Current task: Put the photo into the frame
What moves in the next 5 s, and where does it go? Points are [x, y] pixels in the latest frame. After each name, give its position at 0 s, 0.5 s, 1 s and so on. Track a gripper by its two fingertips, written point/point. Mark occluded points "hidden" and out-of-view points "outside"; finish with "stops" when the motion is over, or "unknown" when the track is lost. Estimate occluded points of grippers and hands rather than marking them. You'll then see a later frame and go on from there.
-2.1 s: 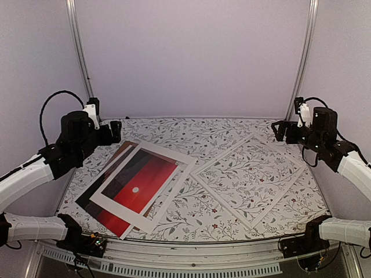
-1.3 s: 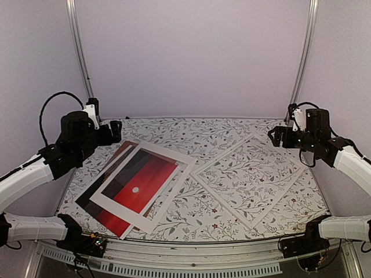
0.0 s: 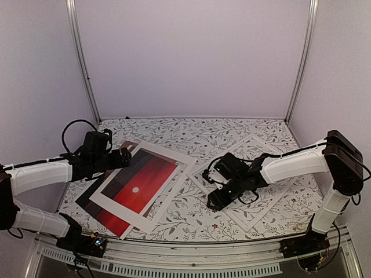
white picture frame: [248, 178] [245, 179] [243, 180] stops
robot's left gripper: [110, 159]/[130, 155] [101, 170]/[120, 163] [106, 178]/[122, 168] [113, 178]/[127, 167] [117, 178]/[131, 167] [118, 177]/[131, 167] [116, 176]/[129, 165] [115, 178]/[128, 166] [116, 179]/[130, 168] [116, 179]/[130, 167] [112, 177]/[124, 164]
robot's right gripper: [208, 207]/[218, 200] [193, 198]/[207, 188] [192, 146]/[208, 141] [195, 143]/[210, 141] [195, 146]/[208, 145] [194, 149]/[206, 149] [195, 151]/[208, 151] [192, 136]/[205, 135] [192, 142]/[204, 141] [194, 151]/[204, 151] [194, 152]/[205, 153]

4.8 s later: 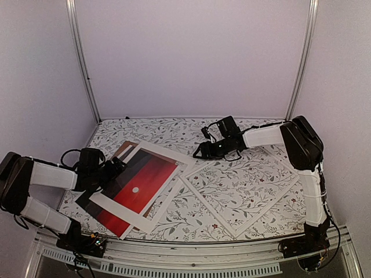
white picture frame: [241, 182] [241, 182] [241, 182] [241, 182] [241, 182] [241, 182] [241, 182] [241, 182] [241, 180] [249, 177] [257, 177]
robot's left gripper: [113, 178]/[126, 165] [115, 180]/[127, 166] [120, 181]/[129, 165] [117, 183]/[125, 166] [112, 183]/[122, 167] [108, 181]/[120, 168] [105, 173]/[119, 162] stops
robot's right gripper: [194, 156]/[204, 157] [191, 140]/[203, 141] [190, 147]/[201, 149] [188, 150]/[198, 153] [195, 150]/[206, 152] [220, 147]/[233, 148] [218, 147]/[235, 150] [220, 146]/[237, 151] [222, 147]/[235, 148] [224, 148]/[232, 147] [226, 153]/[236, 150]

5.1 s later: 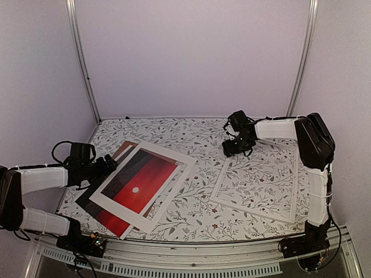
white mat board: [145, 184] [145, 184] [147, 184] [154, 186] [161, 188] [161, 188] [161, 188] [161, 188] [161, 189] [165, 190] [169, 191]
red sunset photo: [128, 188] [128, 188] [130, 189] [138, 194] [147, 198] stops
brown backing board: [131, 182] [131, 182] [133, 183] [140, 187] [147, 190] stops
clear plastic sheet: [141, 183] [141, 183] [143, 184] [150, 186] [158, 188] [158, 188] [158, 188] [158, 188] [158, 188] [160, 188] [161, 188]
robot's left gripper: [101, 174]/[117, 164] [98, 162]/[113, 153] [103, 168]/[117, 160] [109, 173]/[122, 165] [111, 182]/[124, 173] [113, 156]/[128, 149] [131, 143]/[144, 140] [138, 144]/[149, 141] [139, 146]/[147, 142] [143, 149]/[148, 145] [141, 151]/[145, 147]
robot's right gripper: [225, 153]/[238, 149] [208, 148]/[223, 143] [197, 161]/[212, 156] [194, 161]/[209, 159] [193, 165]/[209, 165] [196, 159]/[211, 162] [192, 155]/[206, 160] [190, 153]/[203, 159] [189, 152]/[202, 159] [191, 150]/[203, 158] [196, 151]/[210, 157]

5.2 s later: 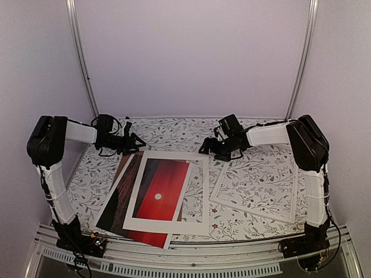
clear plastic sheet: [162, 188] [162, 188] [162, 188] [162, 188] [162, 188] [162, 188] [162, 188] [162, 187] [162, 186] [163, 183] [164, 175]
robot's left gripper: [139, 150]/[145, 144] [137, 147]/[146, 142] [141, 153]/[149, 148] [143, 156]/[151, 151] [148, 158]/[154, 153] [145, 149]/[153, 143] [146, 147]/[155, 142] [146, 148]/[156, 144] [149, 149]/[157, 146] [150, 150]/[157, 146] [153, 151]/[159, 147]
robot's right gripper: [200, 152]/[215, 157] [200, 155]/[216, 162] [198, 156]/[210, 169] [197, 155]/[208, 170] [197, 155]/[208, 169] [198, 155]/[209, 169] [199, 152]/[212, 166] [199, 153]/[213, 167] [197, 155]/[211, 169] [196, 155]/[210, 168] [194, 154]/[207, 168]

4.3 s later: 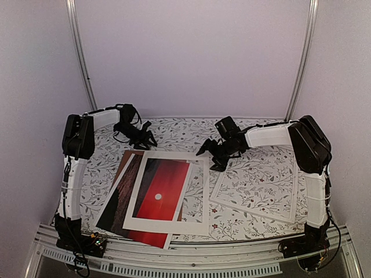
clear plastic sheet: [162, 185] [164, 177] [165, 169] [166, 164] [166, 161] [166, 160] [165, 159] [164, 158] [164, 156] stops
robot's left gripper: [149, 150]/[157, 146] [153, 151]/[159, 147] [154, 153]/[159, 148] [155, 150]/[160, 144] [155, 146]/[159, 139] [155, 141]/[158, 134] [154, 138]/[157, 131] [154, 138]/[157, 130] [153, 131]/[155, 122] [153, 130]/[155, 121] [151, 129]/[154, 119]
robot's right gripper: [197, 155]/[210, 169] [195, 154]/[208, 168] [193, 155]/[207, 168] [193, 155]/[206, 168] [193, 155]/[206, 168] [192, 155]/[205, 167] [192, 154]/[205, 166] [191, 154]/[204, 166] [190, 154]/[203, 166] stops

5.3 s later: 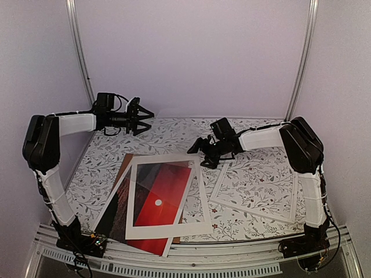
white picture frame: [259, 177] [259, 177] [259, 177] [259, 177] [259, 177] [259, 177] [259, 177] [258, 178] [253, 179] [241, 181] [234, 181]
white mat board: [168, 196] [167, 196] [166, 196] [166, 196] [166, 196] [166, 196] [166, 196] [166, 196] [165, 196] [160, 196] [156, 195]
clear plastic sheet: [162, 154] [160, 154] [157, 154] [154, 147] [150, 137] [146, 119] [144, 115] [143, 114] stops
robot's left gripper: [151, 127]/[153, 116] [150, 126]/[153, 115] [151, 132]/[155, 128] [149, 131]/[149, 131] [140, 110]/[140, 110] [127, 89]/[127, 89] [123, 85]/[123, 85] stops
robot's right gripper: [188, 153]/[201, 165] [186, 154]/[199, 165] [185, 153]/[198, 165] [186, 154]/[200, 164] [202, 126]/[219, 132] [221, 149]/[240, 151] [222, 163]/[238, 162] [221, 167]/[230, 167] [213, 176]/[221, 175] [198, 183]/[206, 182] [191, 182]/[205, 180]

